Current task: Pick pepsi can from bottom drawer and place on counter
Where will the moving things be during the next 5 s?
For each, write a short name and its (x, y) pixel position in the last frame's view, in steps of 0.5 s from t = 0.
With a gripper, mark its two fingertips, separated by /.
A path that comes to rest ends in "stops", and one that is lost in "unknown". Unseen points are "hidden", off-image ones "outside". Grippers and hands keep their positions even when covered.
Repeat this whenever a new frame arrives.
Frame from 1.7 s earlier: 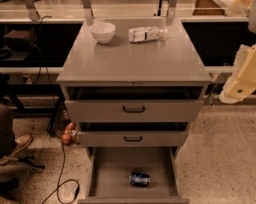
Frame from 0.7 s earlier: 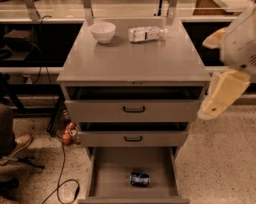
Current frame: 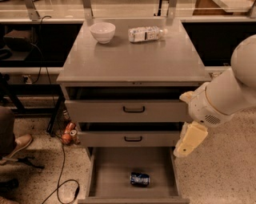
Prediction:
robot gripper: (176, 155)/(180, 98) (175, 157)/(180, 101) (172, 165)/(178, 114) (167, 175)/(175, 132) (163, 186)/(172, 149) (156, 185)/(167, 150) (150, 184)/(161, 151) (143, 184)/(155, 153) (138, 188)/(148, 157) (133, 191)/(142, 162) (131, 192)/(141, 162)

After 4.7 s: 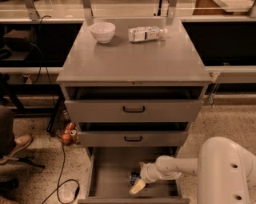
blue pepsi can: (140, 179) (140, 179) (140, 179) (140, 179) (140, 179) (139, 177) (139, 174) (143, 171) (145, 170) (154, 167) (163, 165)
robot gripper: (131, 192)/(140, 163) (132, 191)/(141, 162) (133, 190)/(142, 161) (135, 189)/(144, 161) (138, 190)/(144, 161) (139, 184)/(143, 166) (139, 181)/(142, 167) (143, 178)/(146, 164) (144, 177)/(148, 163) (153, 176)/(156, 161) (163, 175)/(165, 158)

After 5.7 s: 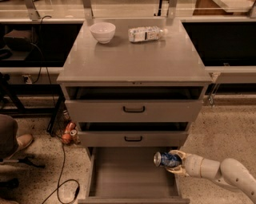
blue pepsi can: (168, 160) (181, 147) (195, 131) (196, 130) (204, 124) (214, 111) (218, 97) (222, 92) (233, 76) (229, 67) (227, 66)
robot gripper: (166, 169)/(169, 152) (180, 157)/(182, 139) (196, 143)/(198, 123) (197, 142)/(199, 121) (205, 136)/(207, 115) (216, 124)/(216, 102) (220, 110)/(220, 87) (223, 105)/(224, 81) (232, 88)/(235, 65) (228, 79)/(230, 54) (225, 78)/(228, 53)

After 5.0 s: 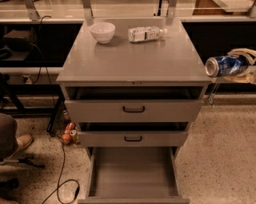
blue pepsi can: (227, 66) (224, 59) (214, 56) (203, 54) (194, 52) (184, 49) (175, 47) (172, 47) (169, 49) (165, 48) (161, 47)
robot gripper: (225, 78)/(228, 53) (221, 72)/(223, 47) (213, 68)/(212, 44) (203, 65)/(200, 42) (194, 62)/(192, 39) (184, 59)/(184, 36) (176, 57)/(174, 35) (174, 57)/(172, 35) (171, 59)/(169, 37) (176, 64)/(173, 32) (181, 69)/(176, 28)

